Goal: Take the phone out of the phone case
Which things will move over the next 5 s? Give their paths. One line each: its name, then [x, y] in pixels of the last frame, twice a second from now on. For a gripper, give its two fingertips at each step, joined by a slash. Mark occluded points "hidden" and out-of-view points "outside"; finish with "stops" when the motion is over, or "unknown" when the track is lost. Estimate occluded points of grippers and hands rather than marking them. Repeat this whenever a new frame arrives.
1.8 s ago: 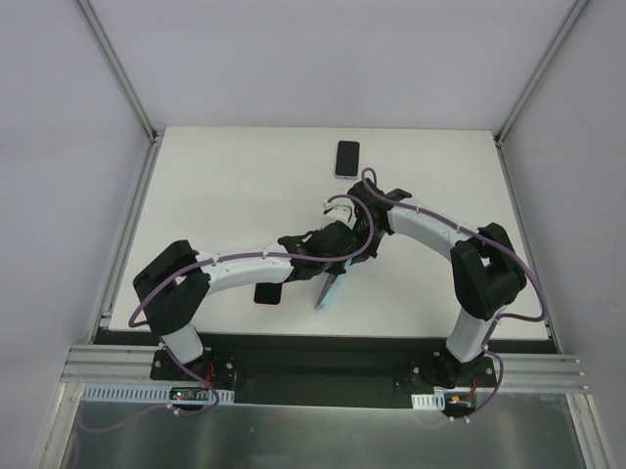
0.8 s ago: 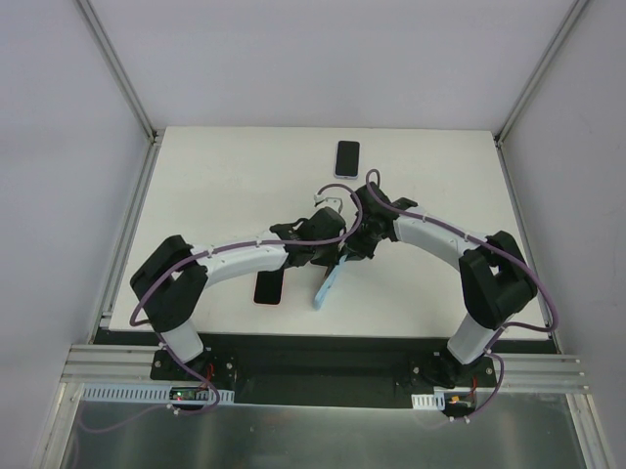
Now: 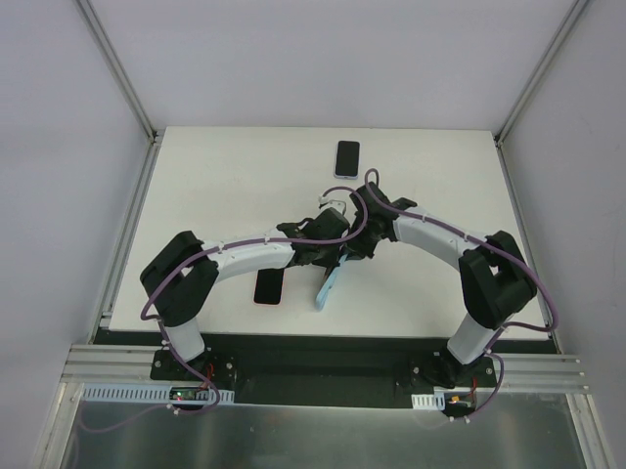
light blue phone case: [332, 281] [332, 287] [329, 288] [328, 288] [328, 289] [327, 290] [327, 292] [333, 297] [360, 311] [390, 291] [418, 256]
gold-edged black phone: [328, 278] [327, 281] [325, 283] [323, 283] [322, 284] [320, 285] [317, 286] [313, 285] [284, 270] [268, 262] [244, 218]
robot's left gripper: [324, 261]/[326, 262] [327, 263]/[328, 264] [321, 266]/[322, 266] [319, 267]/[320, 267] [317, 267]/[318, 267] [315, 267]/[316, 267] [314, 268]/[315, 268] [311, 268]/[312, 268] [278, 251]/[279, 251] [271, 237]/[272, 237] [245, 177]/[246, 177]
robot's right gripper: [342, 257]/[343, 258] [347, 262]/[349, 263] [339, 262]/[341, 263] [336, 265]/[337, 266] [332, 269]/[336, 270] [332, 269]/[334, 270] [333, 270]/[335, 271] [339, 274]/[342, 275] [368, 305]/[371, 306] [404, 261]/[406, 262] [442, 226]/[444, 228]

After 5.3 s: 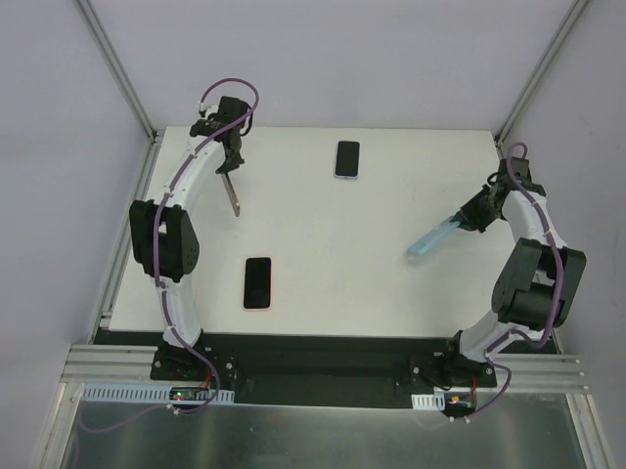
gold-edged black phone: [230, 191] [203, 187] [204, 194] stops
robot's left gripper: [220, 170]/[221, 170] [192, 166]/[193, 166] [194, 173]/[195, 173] [191, 173]/[215, 170] [202, 210]/[235, 203] [228, 266]/[260, 262] [240, 283]/[272, 283] [240, 285]/[272, 283] [242, 287]/[274, 284] [243, 291]/[276, 290] [252, 290]/[269, 289]
robot's right gripper: [454, 221]/[455, 223] [454, 214]/[470, 235] [456, 221]/[476, 243] [445, 245]/[469, 265] [434, 256]/[461, 274] [431, 261]/[459, 278] [429, 265]/[457, 282] [427, 266]/[455, 282] stops

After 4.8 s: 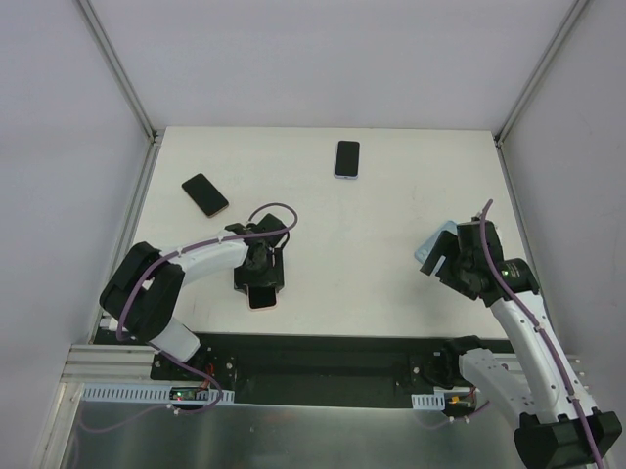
phone in pink case: [260, 283] [276, 275] [292, 269] [307, 271] [310, 269] [314, 264] [322, 264] [321, 266] [318, 264] [316, 262] [315, 259]
robot's left gripper: [248, 291]/[272, 290] [254, 281]/[276, 280] [285, 278]/[307, 279] [298, 280]/[319, 281] [300, 278]/[320, 279] [285, 261]/[311, 259] [285, 257]/[307, 253] [310, 265]/[319, 260] [317, 255]/[318, 253] [314, 253]/[314, 251] [312, 250]/[312, 249]
robot's right gripper: [424, 268]/[452, 284] [408, 267]/[434, 282] [359, 258]/[382, 272] [321, 244]/[342, 259] [314, 258]/[315, 258] [321, 248]/[323, 250] [324, 250]/[326, 250] [322, 251]/[323, 252] [319, 250]/[320, 251] [316, 248]/[316, 248] [314, 245]/[315, 245]

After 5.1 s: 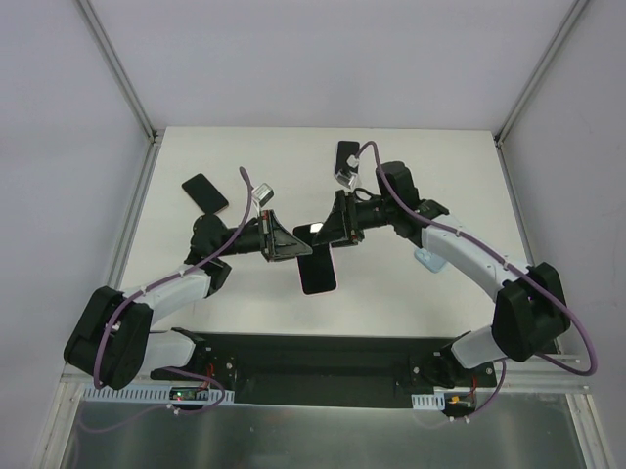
phone in pink case: [315, 258] [313, 250] [312, 242] [309, 236] [306, 230] [302, 230] [299, 230] stops
robot's left gripper: [311, 249]/[311, 248] [307, 239]/[307, 239] [308, 232]/[308, 231] [303, 224]/[302, 223] [300, 221]/[300, 220] [296, 218]/[296, 217] [295, 218]/[295, 217] stops
robot's right gripper: [312, 242]/[318, 246] [333, 258]/[344, 264] [327, 263]/[331, 266] [325, 257]/[327, 259] [323, 253]/[326, 256] [323, 251]/[323, 252] [315, 257]/[315, 257] [311, 263]/[311, 262] [308, 269]/[308, 269] [301, 264]/[302, 259] [304, 264]/[305, 262]

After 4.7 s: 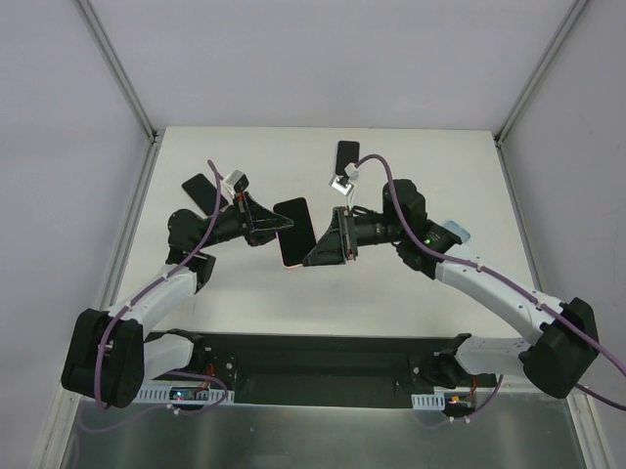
robot's right gripper: [302, 263]/[304, 260] [306, 264]/[307, 262] [318, 262]/[318, 258] [311, 269]/[311, 267] [311, 269]/[311, 269] [310, 267]/[310, 266] [308, 272]/[308, 272] [308, 268]/[308, 268] [306, 268]/[306, 266] [304, 268]/[303, 267] [297, 248]/[298, 246]

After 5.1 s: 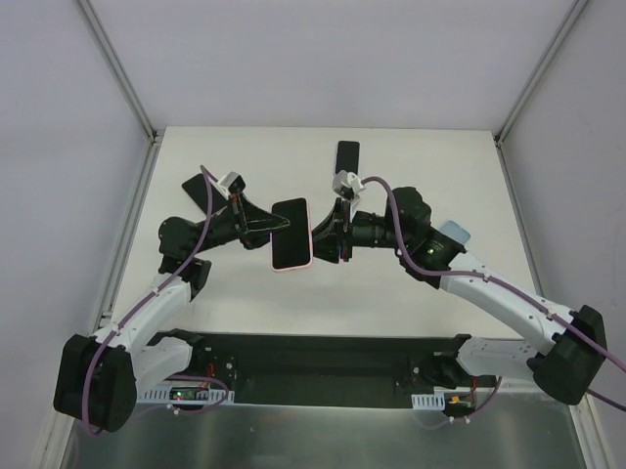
phone in pink case: [291, 234] [296, 223] [295, 219] [294, 219] [293, 217] [290, 215] [286, 211] [281, 215] stops
robot's left gripper: [288, 221]/[288, 220] [292, 210]/[291, 209] [291, 206]/[290, 205] [289, 206]/[289, 206] [287, 205]/[287, 204] [287, 206]/[284, 202] [288, 205]/[285, 200] [289, 207]/[287, 203] stops
robot's right gripper: [298, 249]/[299, 243] [330, 255]/[345, 246] [311, 246]/[318, 246] [314, 234]/[317, 236] [308, 236]/[308, 237] [309, 236]/[309, 236] [302, 232]/[303, 232] [300, 232]/[301, 233] [303, 230]/[305, 232] stops

